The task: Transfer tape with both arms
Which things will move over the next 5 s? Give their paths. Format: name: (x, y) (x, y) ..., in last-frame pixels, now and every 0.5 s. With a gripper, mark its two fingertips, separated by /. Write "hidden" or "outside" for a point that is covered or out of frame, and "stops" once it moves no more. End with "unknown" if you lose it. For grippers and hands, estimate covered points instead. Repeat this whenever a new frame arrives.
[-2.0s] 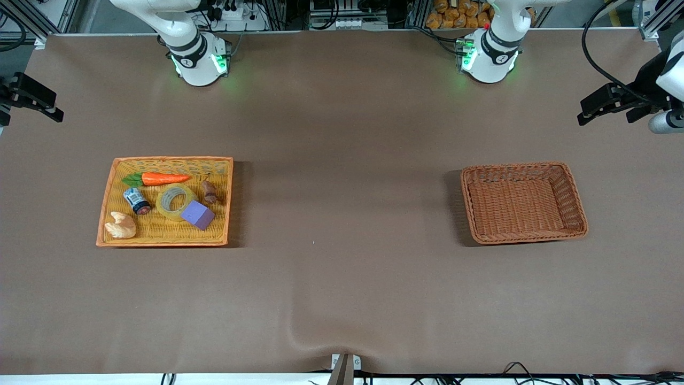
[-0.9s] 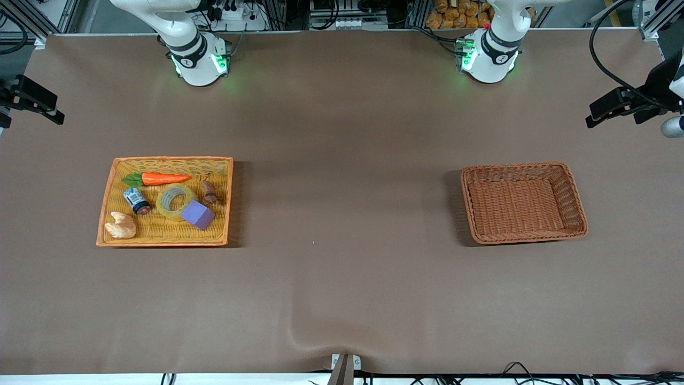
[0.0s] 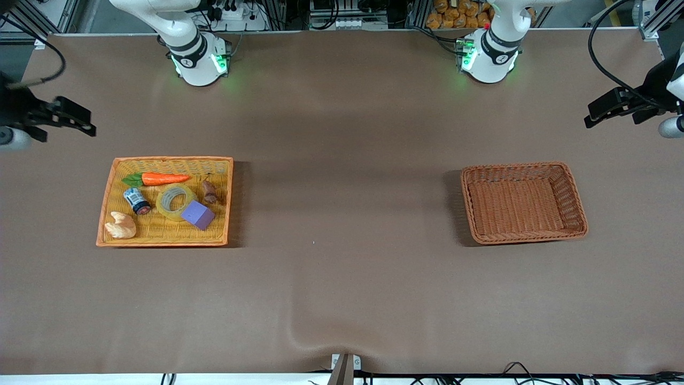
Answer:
yellow tape roll: (176, 202) (176, 202) (176, 202) (176, 202) (176, 199) (176, 197) (171, 189) (212, 178) (285, 175) (305, 179) (324, 183)
robot's right gripper: (49, 138)/(94, 133) (99, 172)/(137, 166) (137, 191)/(168, 182) (140, 208)/(168, 198) (152, 211)/(174, 201) (161, 208)/(170, 203) (148, 198)/(154, 195) (185, 189)/(192, 185) (307, 184)/(314, 182) (346, 192)/(353, 191) (349, 195)/(360, 193)

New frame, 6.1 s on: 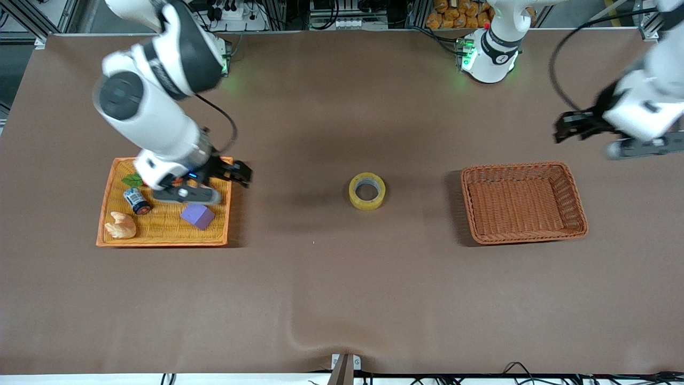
yellow tape roll: (367, 191) (367, 191) (367, 191) (367, 191) (367, 191) (367, 191) (363, 192) (361, 192) (361, 192) (383, 192) (429, 192)
robot's left gripper: (560, 139)/(586, 136) (511, 145)/(549, 141) (421, 161)/(458, 161) (389, 170)/(420, 173) (374, 177)/(398, 181) (369, 188)/(388, 191) (370, 193)/(381, 195) (370, 193)/(377, 195) (368, 193)/(380, 195) (372, 194)/(378, 195) (387, 195)/(395, 196)
robot's right gripper: (212, 184)/(247, 185) (105, 143)/(144, 144) (40, 126)/(84, 127) (31, 126)/(77, 128) (29, 127)/(75, 128) (32, 127)/(77, 128) (42, 128)/(85, 128) (42, 129)/(85, 128) (38, 129)/(82, 128) stops

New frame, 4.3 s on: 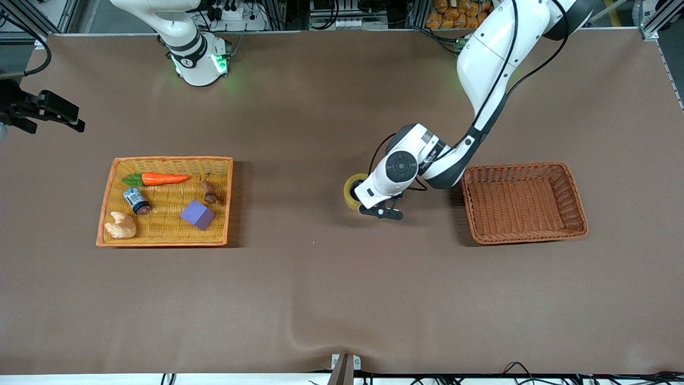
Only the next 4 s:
yellow tape roll: (361, 192) (407, 192) (453, 192) (486, 194) (499, 199) (513, 204) (522, 206) stops
robot's left gripper: (370, 193)/(380, 195) (373, 195)/(379, 196) (435, 192)/(443, 192) (513, 194)/(520, 192) (533, 202)/(540, 201) (534, 212)/(560, 210) (584, 200)/(624, 198) (604, 158)/(653, 156) (591, 153)/(639, 152)

